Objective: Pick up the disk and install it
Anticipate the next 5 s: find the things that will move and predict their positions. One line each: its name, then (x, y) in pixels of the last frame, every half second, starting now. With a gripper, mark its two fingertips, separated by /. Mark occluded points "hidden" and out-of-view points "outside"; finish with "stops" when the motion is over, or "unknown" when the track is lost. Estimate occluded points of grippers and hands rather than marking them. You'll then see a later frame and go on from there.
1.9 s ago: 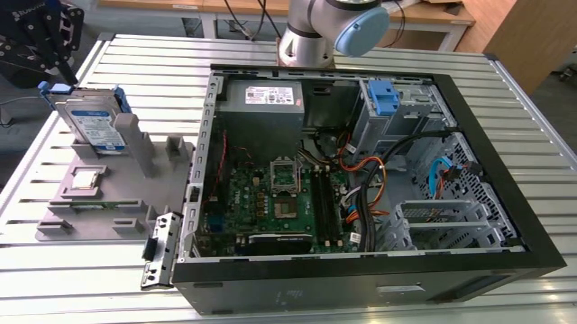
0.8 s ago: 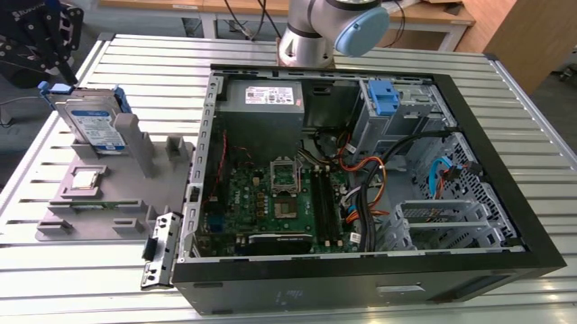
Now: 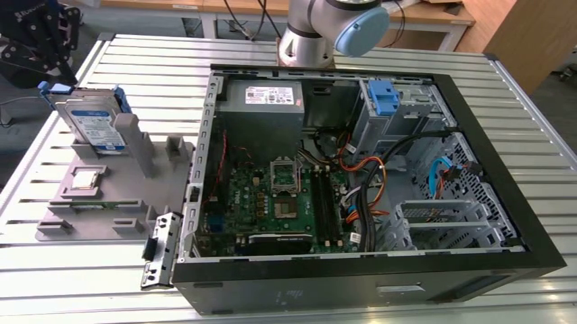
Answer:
gripper: (69, 97)/(68, 98) (68, 98)/(68, 98) (68, 99)/(68, 99) (68, 99)/(68, 99) (68, 99)/(68, 99) (70, 100)/(70, 100) (72, 100)/(71, 100) (76, 101)/(76, 101) stops

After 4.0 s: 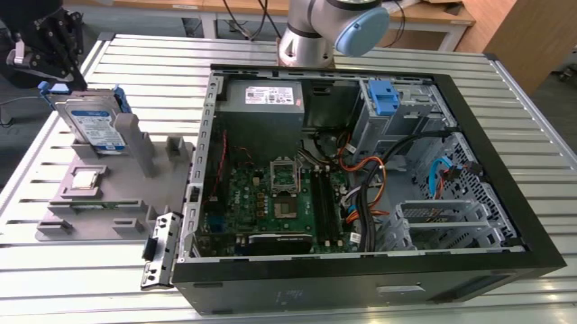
gripper: (78, 102)/(78, 103) (79, 103)/(79, 104) (80, 103)/(80, 103) (80, 102)/(80, 102) (79, 102)/(79, 102) (79, 102)/(79, 102) (79, 102)/(79, 103) (82, 98)/(76, 107) (85, 92)/(72, 111) (85, 90)/(71, 112) (88, 94)/(74, 116)

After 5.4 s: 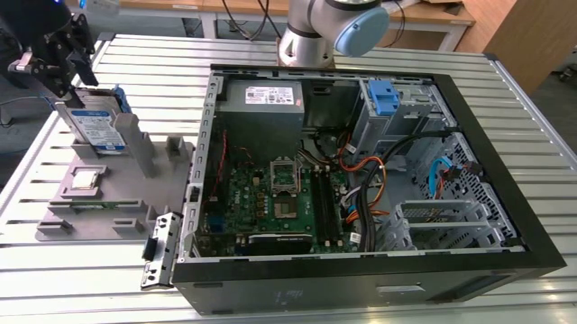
gripper: (90, 98)/(76, 119) (92, 102)/(79, 124) (94, 106)/(82, 127) stops

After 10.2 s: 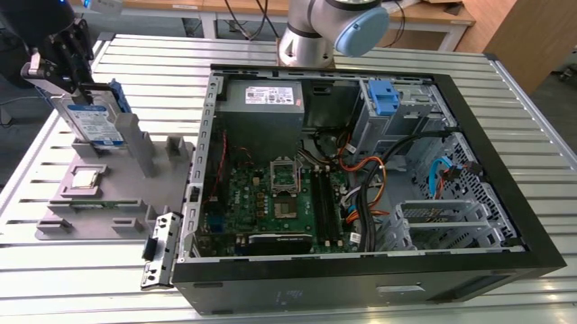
hard disk in blue caddy: (90, 115) (89, 114) (88, 113) (88, 111) (87, 110) (86, 109) (85, 108) (84, 105) stops
gripper: (90, 105)/(84, 116) (89, 104)/(84, 115) (87, 101)/(81, 112) (86, 99)/(80, 110) (86, 99)/(80, 110) (86, 99)/(80, 110) (85, 97)/(79, 108) (83, 94)/(77, 105) (82, 93)/(76, 104) stops

